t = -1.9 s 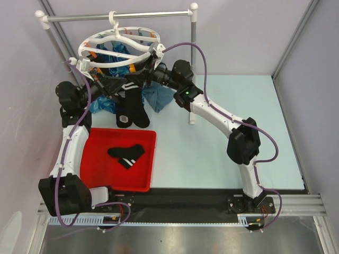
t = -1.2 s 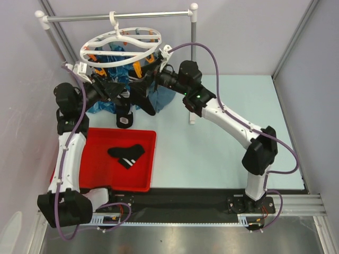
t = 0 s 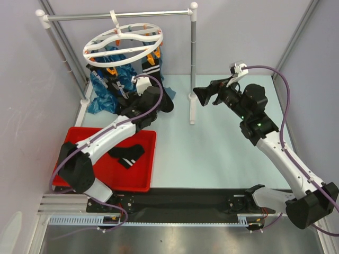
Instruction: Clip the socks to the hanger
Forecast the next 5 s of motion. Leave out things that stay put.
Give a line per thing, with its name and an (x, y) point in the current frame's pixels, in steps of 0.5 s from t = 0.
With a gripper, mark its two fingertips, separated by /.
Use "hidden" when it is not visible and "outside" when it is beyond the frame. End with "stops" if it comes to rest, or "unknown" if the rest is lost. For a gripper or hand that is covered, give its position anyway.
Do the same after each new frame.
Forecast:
black sock with white stripes: (158, 86) (153, 78) (139, 86) (128, 89) (128, 93) (128, 95) (127, 96) (127, 98) (126, 98) (126, 98) (128, 96)
robot's left gripper: (142, 102)/(159, 96) (148, 91)/(150, 91) (133, 92)/(133, 92) (119, 100)/(119, 100) (118, 103)/(118, 103) (119, 105)/(119, 105) (119, 106)/(119, 106) (118, 106)/(118, 106) stops
robot's right gripper: (195, 88)/(211, 81) (191, 90)/(204, 83) (174, 70)/(181, 62) (150, 75)/(159, 61) (145, 73)/(155, 61) (151, 63)/(160, 52) (147, 63)/(156, 53) (145, 54)/(153, 46) (144, 55)/(150, 48) (143, 55)/(151, 49) (144, 53)/(148, 50)

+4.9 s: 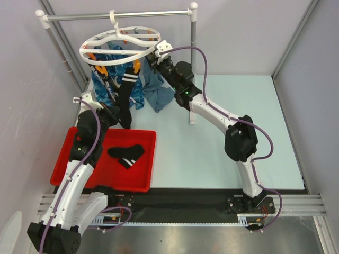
black sock with white stripes: (125, 98) (150, 83) (140, 95) (143, 90) (138, 94) stops
black sock with white stripes: (128, 155) (128, 155) (128, 155) (128, 155) (127, 155) (126, 157) (126, 157) (126, 156) (126, 151) (137, 136) (155, 131)
robot's left gripper: (117, 107)/(117, 107) (113, 112)/(123, 107) (117, 125)/(126, 118) (126, 155)/(132, 147) (126, 161)/(129, 156) (123, 169)/(127, 162) (119, 169)/(123, 162) (121, 172)/(124, 166) (121, 159)/(121, 159) (132, 124)/(132, 124) (156, 96)/(156, 96)
robot's right gripper: (145, 53)/(148, 50) (145, 59)/(148, 57) (144, 61)/(147, 59) (141, 64)/(144, 62) (141, 66)/(144, 65) stops

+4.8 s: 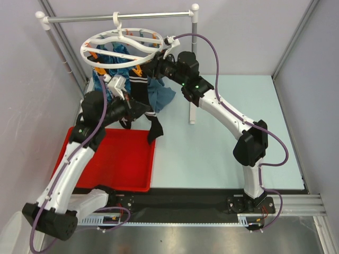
black sock with white stripes: (154, 126) (156, 137) (148, 141) (144, 143) (145, 145) (145, 145) (145, 145) (145, 145) (147, 144) (148, 136) (154, 118)
robot's left gripper: (149, 107)/(149, 107) (150, 115)/(150, 115) (121, 138)/(121, 138) (117, 145)/(117, 145) (109, 144)/(118, 133) (126, 153)/(131, 142) (128, 152)/(131, 142) (129, 151)/(130, 147) (127, 147)/(127, 147) (131, 126)/(131, 126) (148, 102)/(148, 102)

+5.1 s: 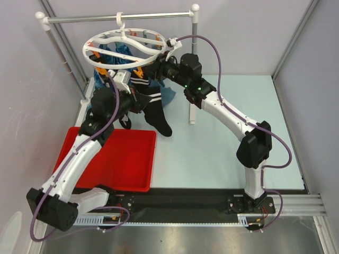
black sock with white stripes: (156, 112) (154, 107) (156, 102) stops
robot's left gripper: (151, 97)/(151, 97) (150, 92)/(150, 92) (150, 87)/(150, 87) (151, 84)/(151, 84) (152, 85)/(152, 85) (152, 87)/(152, 87) (151, 86)/(151, 86) (152, 89)/(152, 89) (151, 86)/(151, 86) (149, 84)/(149, 84) (149, 83)/(149, 83)

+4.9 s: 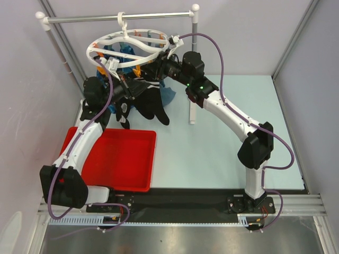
black sock with white stripes: (143, 97) (143, 97) (144, 98) (144, 97) (144, 97) (147, 96) (148, 93) (156, 83) (161, 82) (155, 84) (156, 85)
black sock with white stripes: (157, 103) (158, 102) (158, 100) (157, 100) (157, 100) (157, 99) (165, 94) (167, 77) (172, 75) (168, 78) (168, 79)
robot's left gripper: (149, 83)/(149, 83) (149, 81)/(149, 81) (148, 80)/(148, 80) (148, 79)/(148, 79) (148, 79)/(148, 79) (147, 80)/(149, 81) (144, 87)/(150, 87) (142, 107)/(147, 109) (139, 135)/(144, 138) (143, 147)/(144, 151) (146, 152)/(148, 154)
robot's right gripper: (141, 67)/(144, 66) (142, 67)/(144, 66) (142, 67)/(144, 66) (142, 67)/(144, 66) (140, 67)/(145, 65) (136, 68)/(150, 62) (146, 70)/(161, 64) (163, 93)/(179, 87) (197, 137)/(212, 133) (215, 139)/(224, 143) (211, 146)/(221, 152)

